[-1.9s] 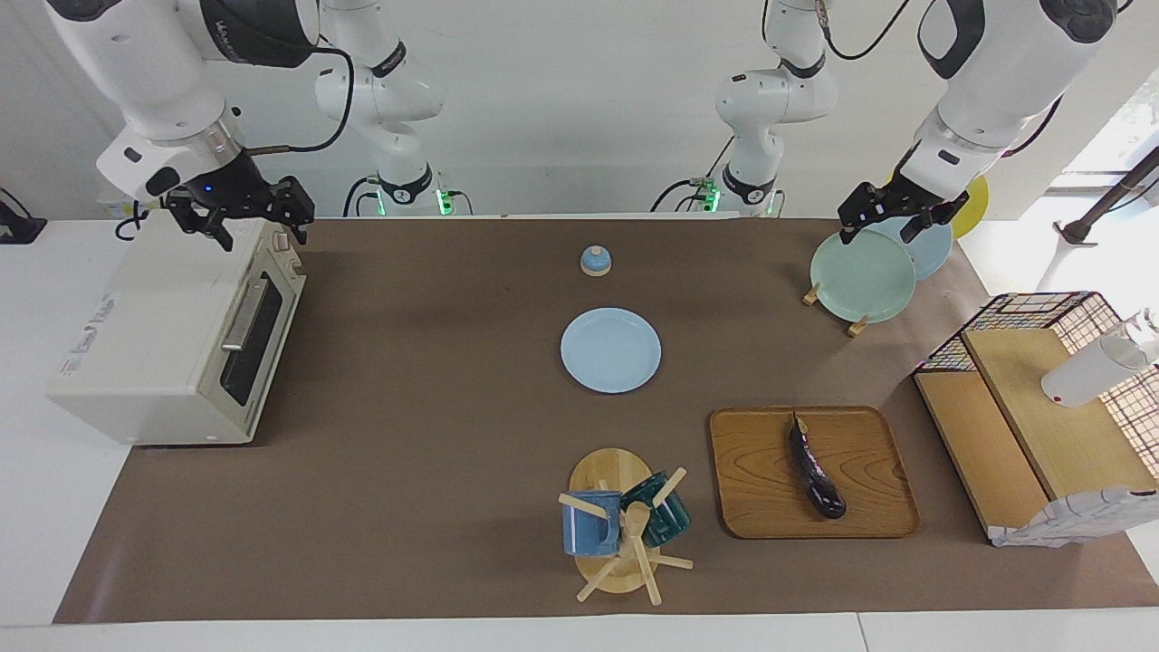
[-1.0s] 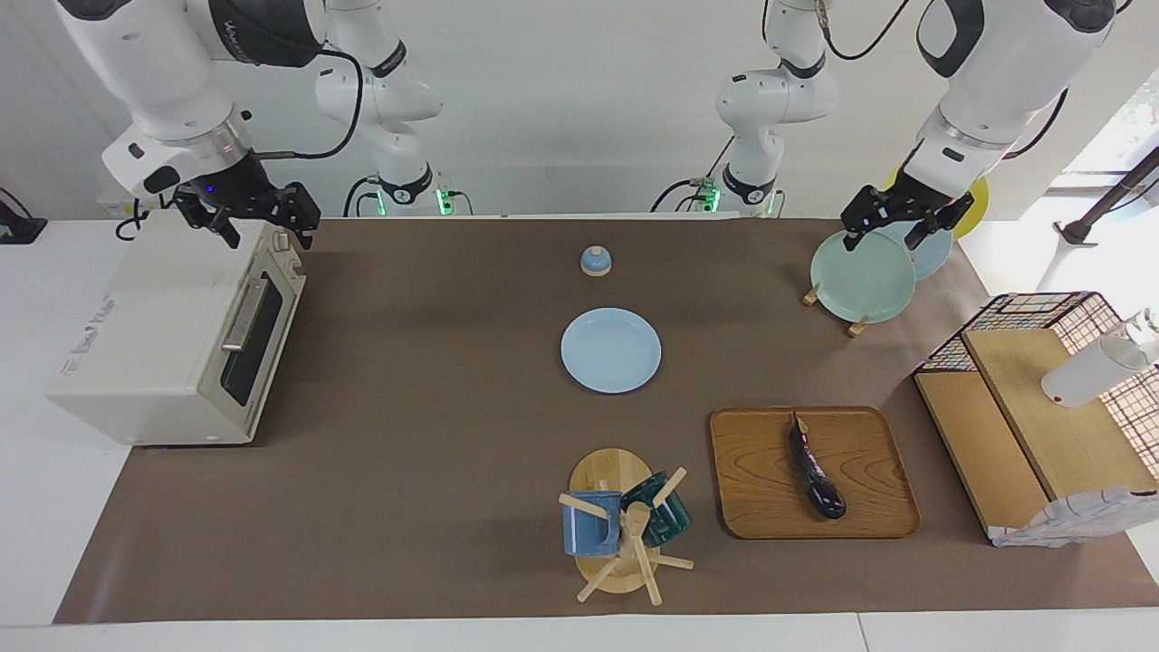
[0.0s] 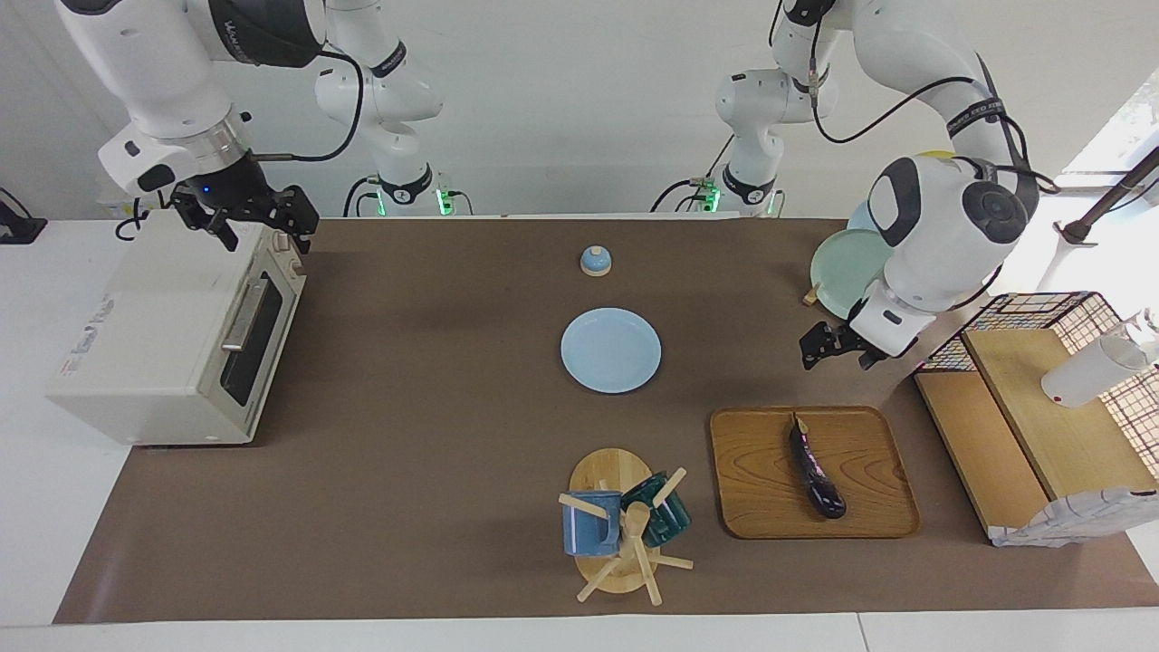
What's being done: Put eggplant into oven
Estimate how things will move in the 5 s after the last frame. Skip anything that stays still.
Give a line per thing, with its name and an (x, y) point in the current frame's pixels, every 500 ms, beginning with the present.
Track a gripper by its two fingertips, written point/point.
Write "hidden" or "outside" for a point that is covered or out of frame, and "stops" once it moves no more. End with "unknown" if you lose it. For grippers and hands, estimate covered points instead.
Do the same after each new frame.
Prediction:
dark purple eggplant: (817, 469) (817, 469) (817, 469) (817, 469) (817, 469) (814, 471) (813, 473) (793, 395) (704, 344) (645, 333) (630, 340)
oven door with glass window: (255, 339) (255, 339) (255, 339) (255, 339) (255, 339) (255, 339) (255, 339) (257, 340) (279, 351) (297, 359) (306, 362)
robot's left gripper: (813, 364)/(865, 363) (782, 417)/(832, 417) (775, 438)/(825, 440) (777, 443)/(828, 447) (780, 449)/(824, 453) (791, 452)/(812, 454) (796, 451)/(811, 452) (780, 362)/(796, 364) (686, 314)/(702, 315) (616, 312)/(630, 314) (603, 329)/(617, 331)
robot's right gripper: (235, 245)/(302, 248) (235, 245)/(302, 249) (256, 267)/(287, 268) (262, 285)/(263, 285) (241, 297)/(241, 297) (249, 307)/(250, 307) (247, 307)/(248, 307) (253, 309)/(254, 309) (320, 328)/(320, 328) (357, 359)/(358, 358) (374, 375)/(375, 375)

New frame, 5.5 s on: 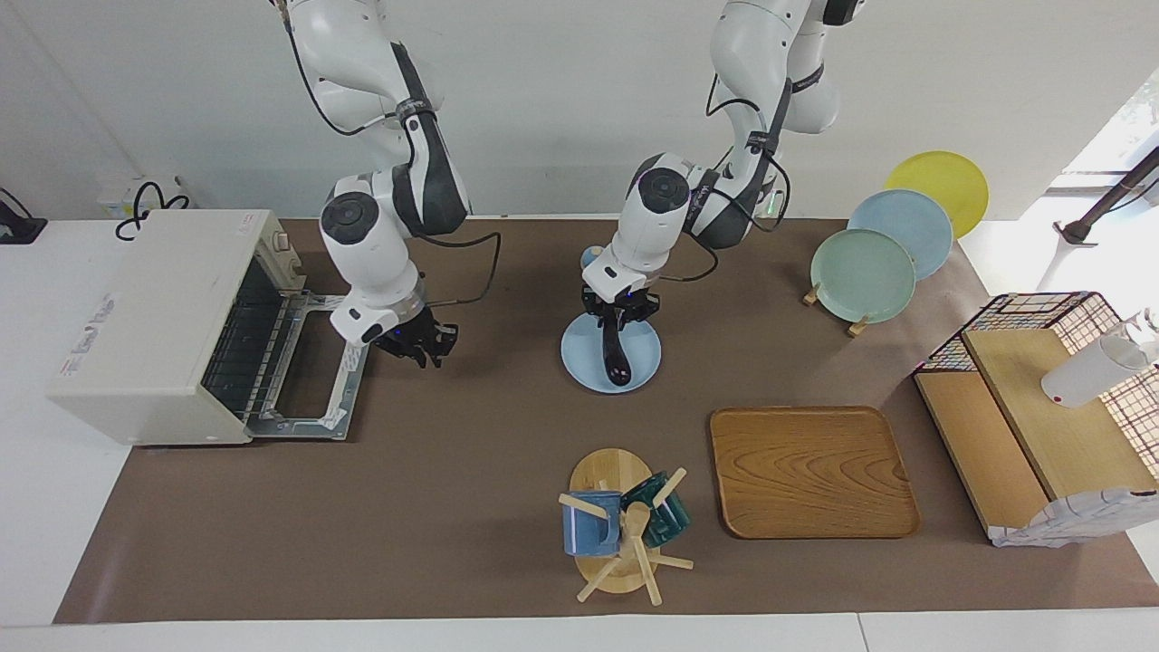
dark purple eggplant: (614, 346) (613, 347) (614, 348) (613, 348) (616, 346) (599, 341) (546, 335) (419, 339) (279, 340) (238, 340) (259, 339)
light blue plate: (610, 350) (610, 350) (610, 350) (610, 350) (612, 349) (596, 344) (542, 335) (417, 337) (286, 335) (253, 338) (262, 335)
robot's left gripper: (600, 328)/(617, 331) (619, 326)/(667, 331) (729, 325)/(780, 330) (816, 299)/(871, 300) (832, 251)/(890, 252) (831, 260)/(889, 261) (838, 262)/(896, 264) (851, 264)/(911, 265) stops
robot's right gripper: (423, 365)/(434, 364) (423, 352)/(470, 348) (551, 327)/(601, 317) (642, 335)/(688, 328) (652, 347)/(674, 343) (650, 343)/(652, 342) (594, 332)/(595, 332) (431, 322)/(433, 322) (334, 319)/(336, 319) (297, 321)/(298, 320) (286, 316)/(309, 311)

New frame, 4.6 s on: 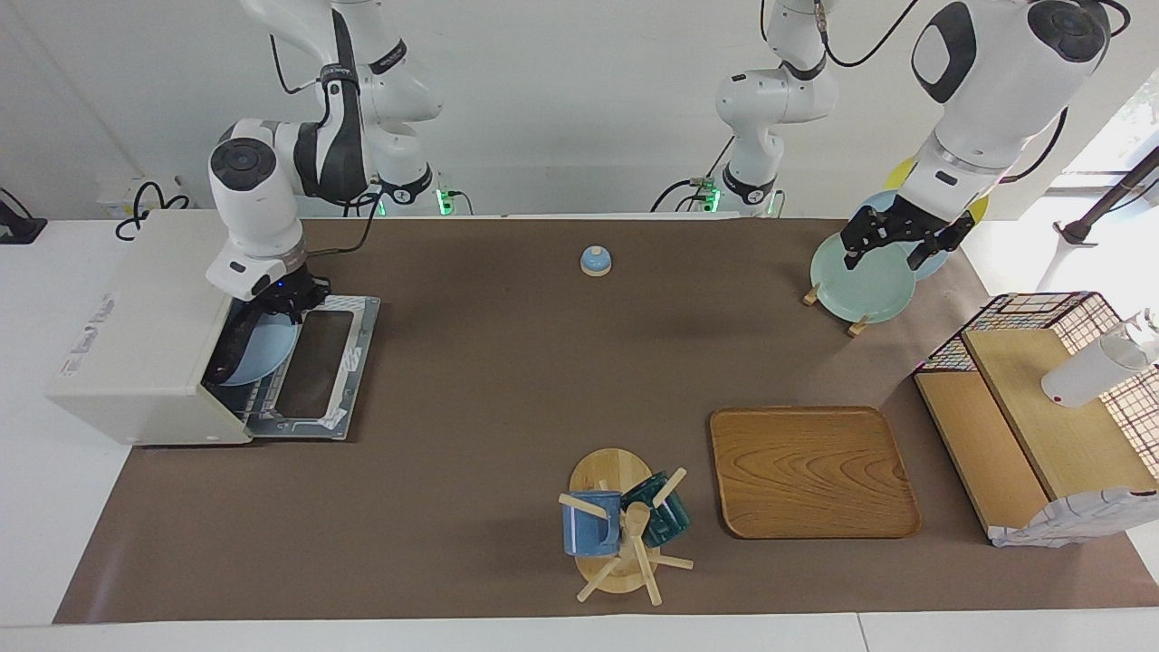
dark purple eggplant: (234, 340) (261, 339) (261, 339) (261, 339) (261, 339) (261, 339) (261, 339) hidden hidden hidden hidden
oven door with glass window: (315, 366) (315, 366) (315, 366) (315, 366) (315, 366) (315, 366) (313, 365) (289, 354) (266, 344) (255, 339) (255, 339)
robot's right gripper: (298, 320)/(300, 320) (280, 313)/(309, 306) (353, 341)/(355, 340) (370, 363)/(370, 363) (373, 360)/(373, 360) (372, 361)/(373, 361) (369, 360)/(370, 360) (317, 334)/(317, 334) (245, 314)/(247, 314) (250, 278)/(279, 271) (254, 268)/(320, 259)

